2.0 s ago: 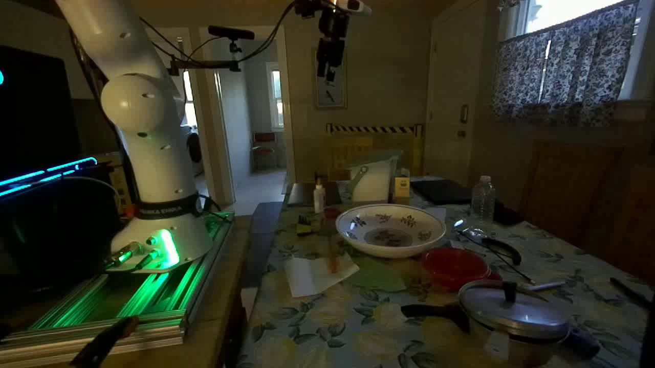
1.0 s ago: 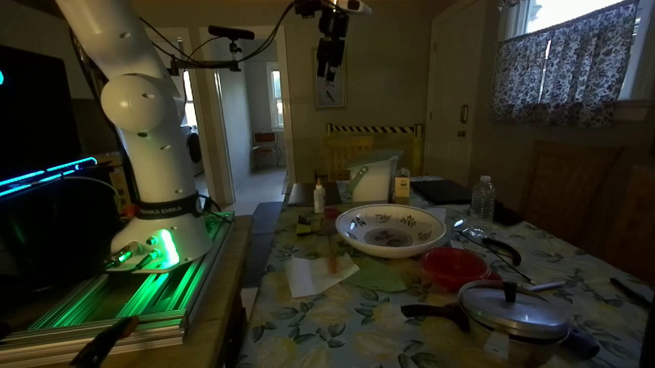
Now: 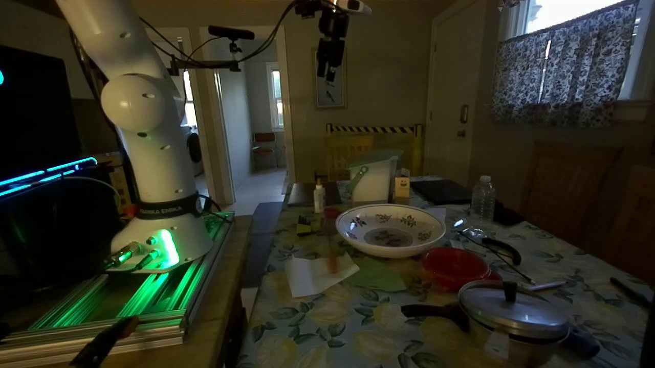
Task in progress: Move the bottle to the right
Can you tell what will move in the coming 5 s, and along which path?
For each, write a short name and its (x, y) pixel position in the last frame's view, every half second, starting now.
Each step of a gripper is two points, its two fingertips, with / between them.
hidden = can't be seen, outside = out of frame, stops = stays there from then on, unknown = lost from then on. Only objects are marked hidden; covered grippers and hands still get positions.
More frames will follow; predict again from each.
gripper: (331, 80)/(322, 77) (331, 80)/(322, 77) (349, 88)/(340, 83) (380, 106)/(372, 99) (407, 117)/(398, 110) (432, 125)/(422, 123) (440, 130)/(429, 129) (443, 130)/(432, 129) (476, 148)/(460, 145) (496, 157)/(474, 154) (496, 167)/(473, 163)

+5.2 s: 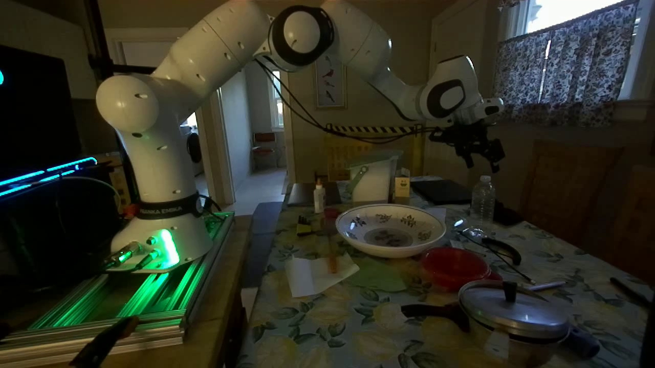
clear plastic water bottle: (482, 206) (482, 206) (482, 206) (480, 190) (478, 170) (466, 156) (441, 149) (428, 152) (426, 156) (432, 160) (435, 175)
gripper: (496, 171)/(472, 167) (496, 178)/(478, 175) (490, 179)/(482, 178) (490, 172)/(482, 171) (489, 142)/(480, 142) (475, 121)/(467, 122) (454, 114)/(446, 115) (445, 119)/(438, 120) (440, 123)/(433, 123) (449, 122)/(441, 123) (450, 133)/(442, 135)

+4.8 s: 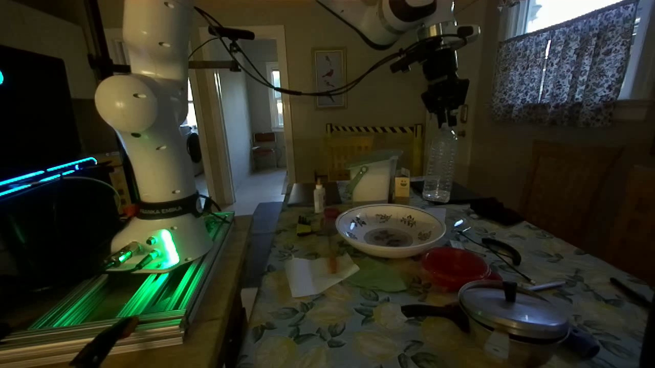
clear plastic water bottle: (440, 165) (428, 190) (418, 218) (420, 232) (419, 234) (422, 250) (429, 259) stops
gripper: (454, 125)/(445, 127) (439, 151)/(431, 151) (427, 176)/(420, 174) (427, 188)/(421, 186) (427, 189)/(421, 187) (431, 206)/(425, 203) (436, 219)/(430, 215) (437, 220)/(428, 213) (437, 182)/(421, 176) (384, 158)/(380, 157) (364, 151)/(361, 146)

